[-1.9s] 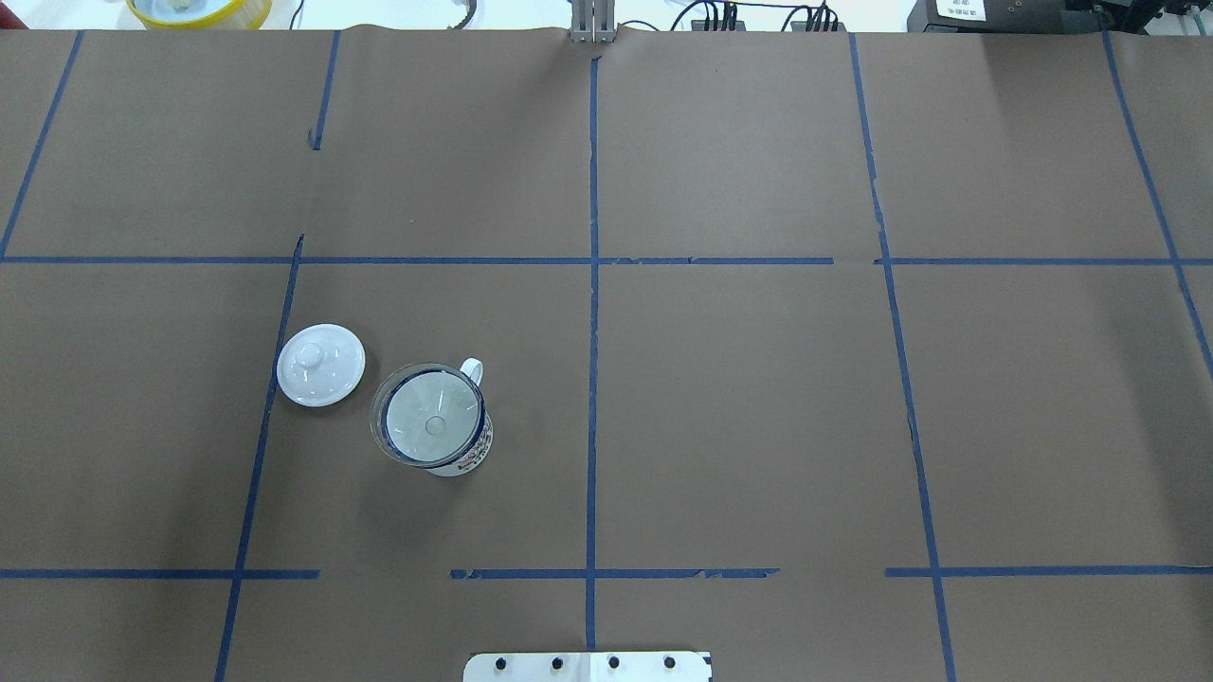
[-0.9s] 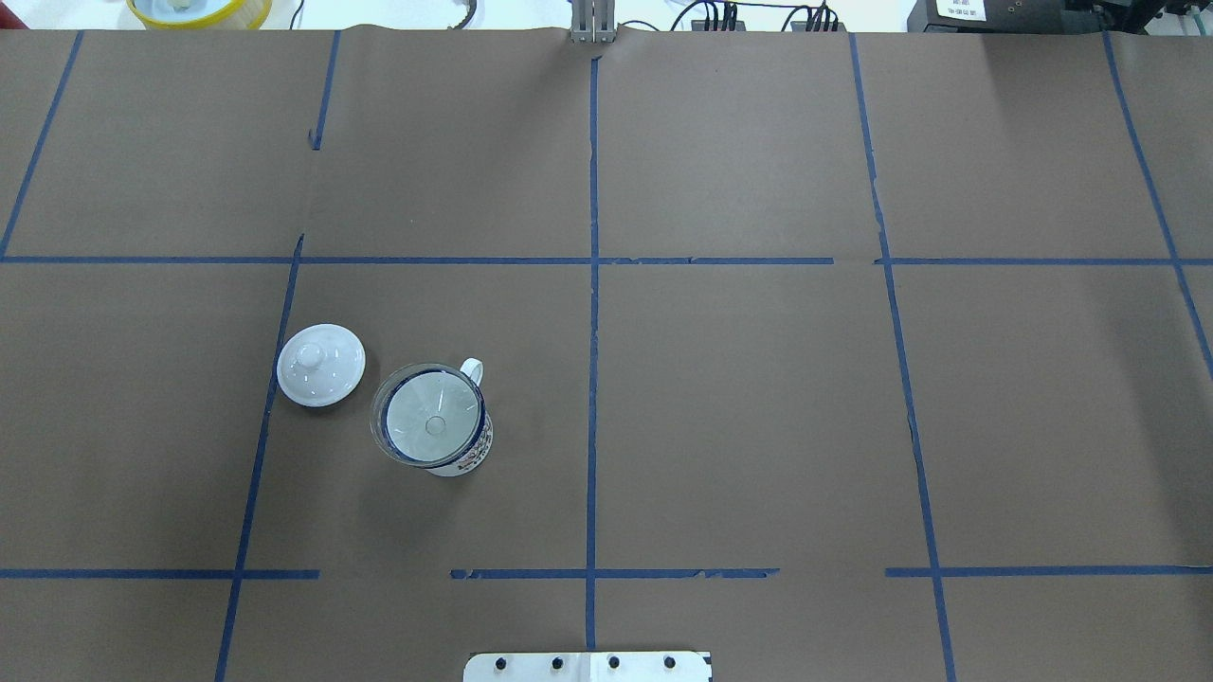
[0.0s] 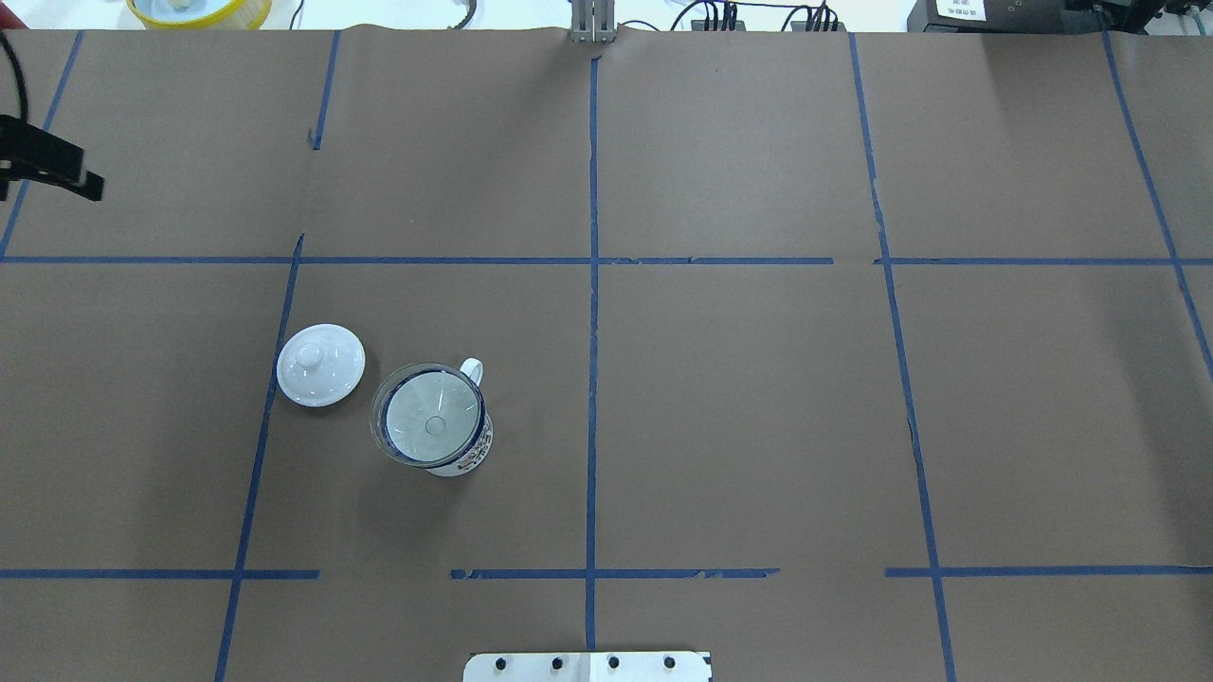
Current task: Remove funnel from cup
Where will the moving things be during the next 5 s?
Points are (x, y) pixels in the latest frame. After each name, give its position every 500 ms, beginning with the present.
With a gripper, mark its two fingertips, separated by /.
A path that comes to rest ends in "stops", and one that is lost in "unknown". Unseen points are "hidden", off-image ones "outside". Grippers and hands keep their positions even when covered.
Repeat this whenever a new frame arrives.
clear glass funnel: (428, 415) (428, 415) (428, 415) (428, 415) (428, 415) (428, 415) (421, 411) (371, 368) (341, 281) (369, 204) (378, 190)
robot's left gripper: (18, 193)/(105, 194) (195, 242)/(282, 247) (288, 281)/(376, 287) (380, 352)/(465, 353) (413, 403)/(495, 404) (442, 412)/(500, 410) (471, 410)/(475, 409) (434, 371)/(437, 370) (399, 260)/(403, 259) (419, 154)/(423, 152) (400, 114)/(402, 112)

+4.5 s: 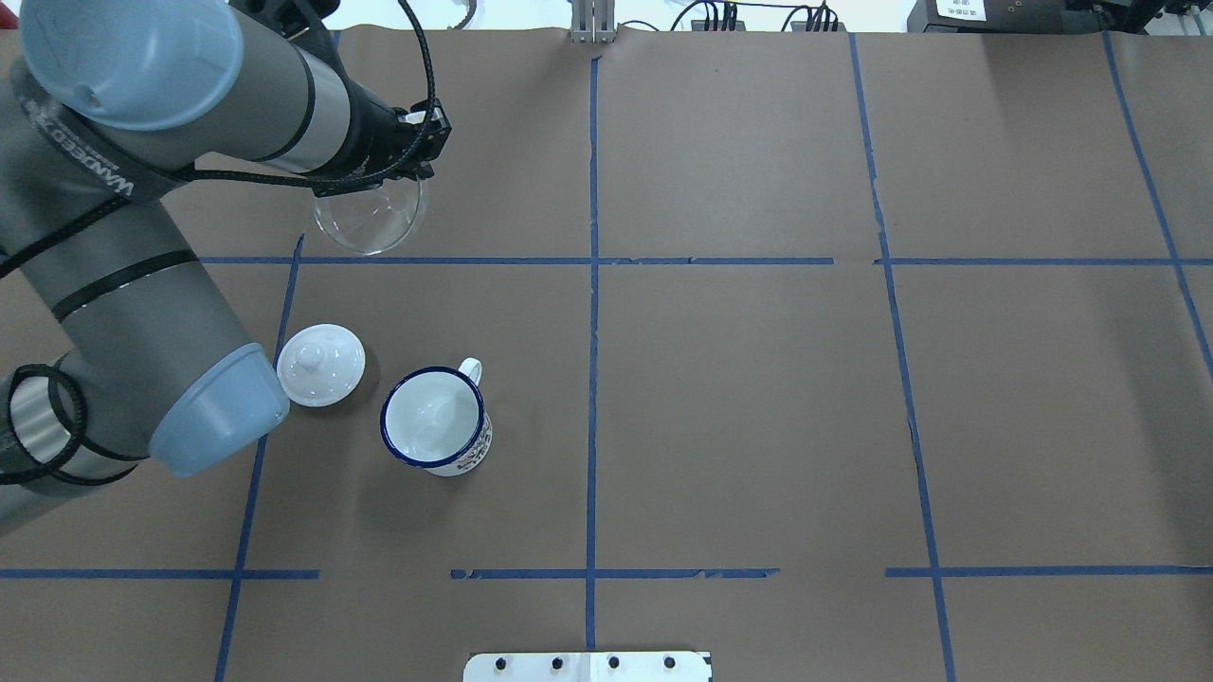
clear glass funnel: (370, 203) (378, 190) (385, 180) (394, 195) stops
robot's left gripper: (419, 153)/(422, 151) (400, 114)/(402, 112) (406, 149)/(407, 147) (401, 161)/(402, 159) (395, 159)/(397, 154) (382, 183)/(406, 132) (365, 220)/(415, 182) (285, 269)/(356, 253) (266, 280)/(338, 266) (251, 303)/(323, 290) (272, 347)/(343, 338)

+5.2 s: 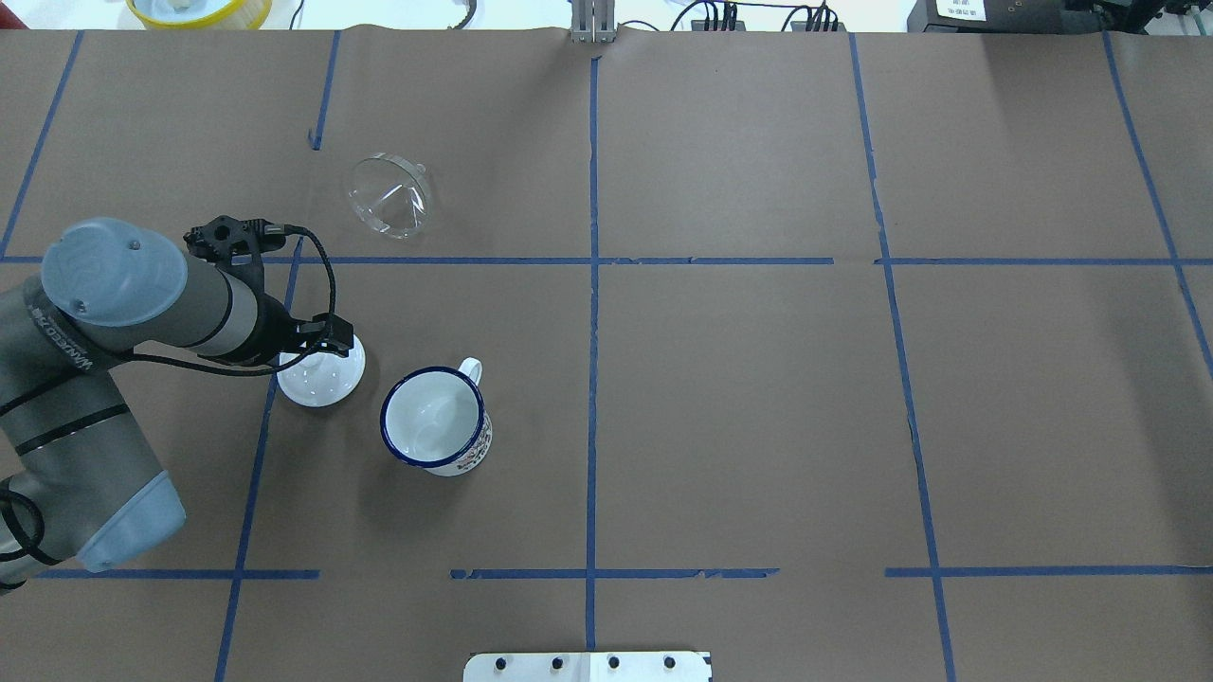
white round lid: (320, 366) (320, 366) (320, 366) (320, 366) (319, 362) (314, 352) (308, 336) (332, 332) (377, 366) (417, 396) (423, 403)
robot's left gripper: (277, 358)/(345, 349) (281, 363)/(336, 357) (289, 362)/(331, 357) (292, 362)/(333, 357) (298, 359)/(329, 356) (293, 348)/(320, 344) (263, 319)/(294, 314) (319, 334)/(353, 327) (380, 378)/(413, 371) (395, 389)/(427, 381) (403, 397)/(435, 391)

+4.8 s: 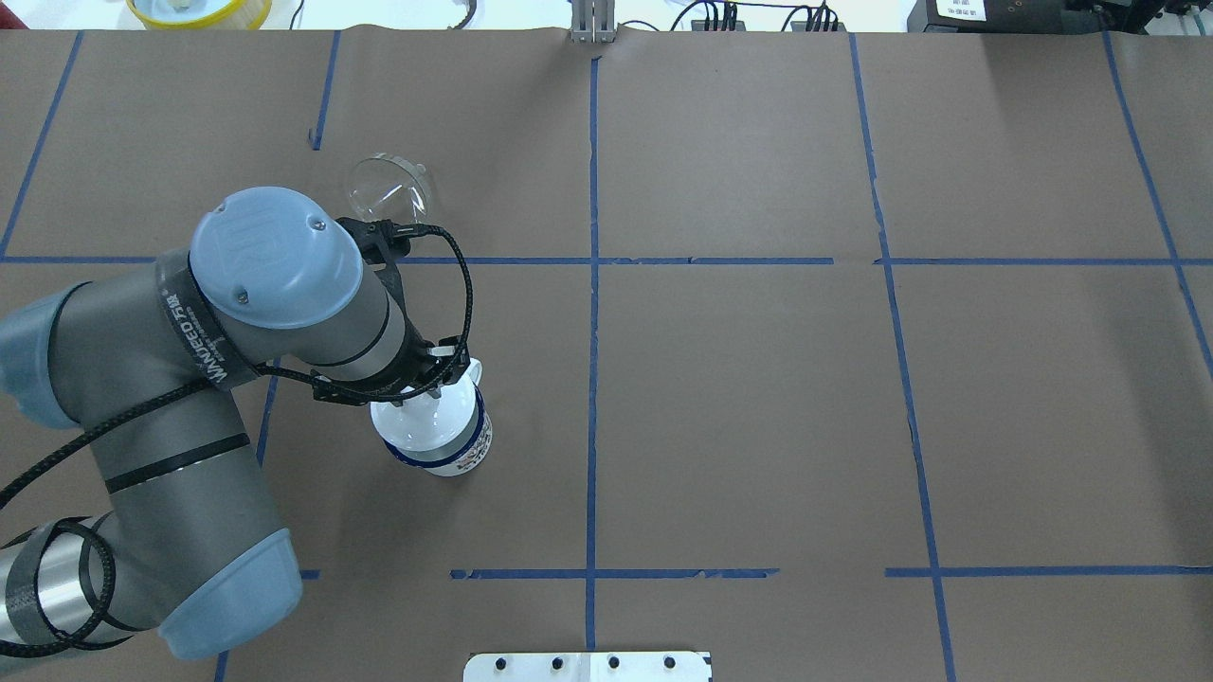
robot's left gripper: (400, 395)/(432, 388) (403, 399)/(435, 392) (407, 405)/(439, 399) (393, 408)/(457, 396) (381, 408)/(465, 391) (387, 402)/(472, 386) (432, 388)/(516, 371) (458, 380)/(537, 364) stops

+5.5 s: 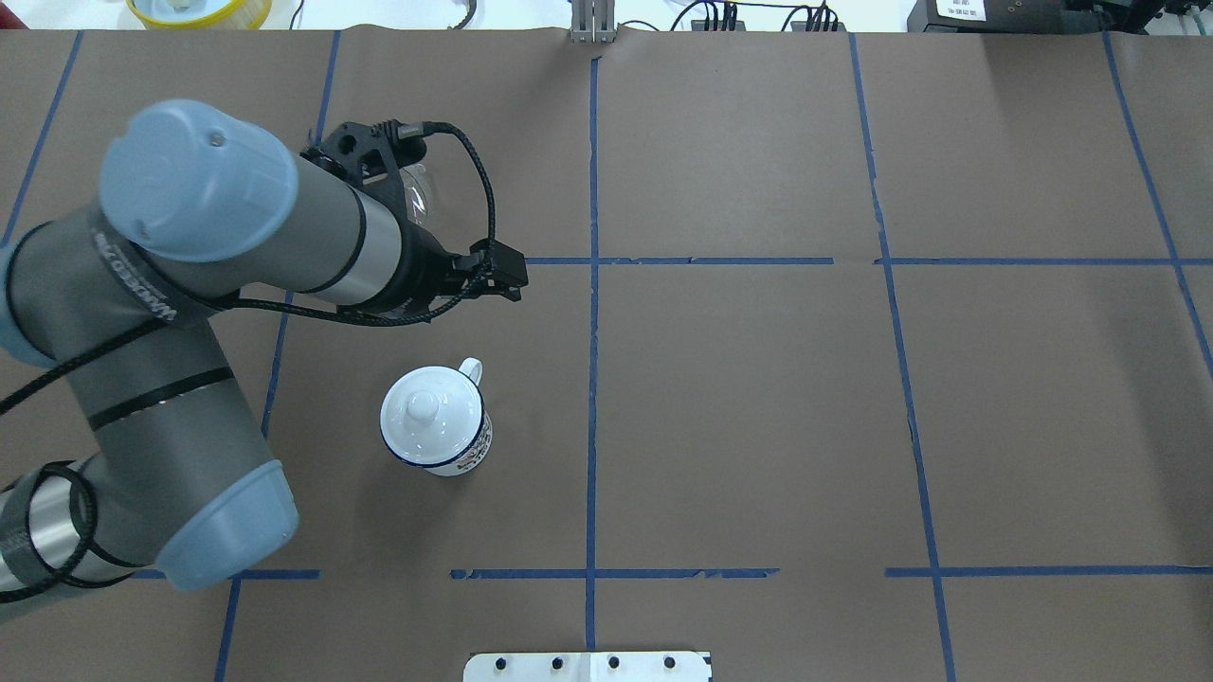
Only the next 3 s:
robot's left gripper: (431, 312)/(513, 293) (253, 180)/(336, 181) outside/(22, 134) outside outside outside outside

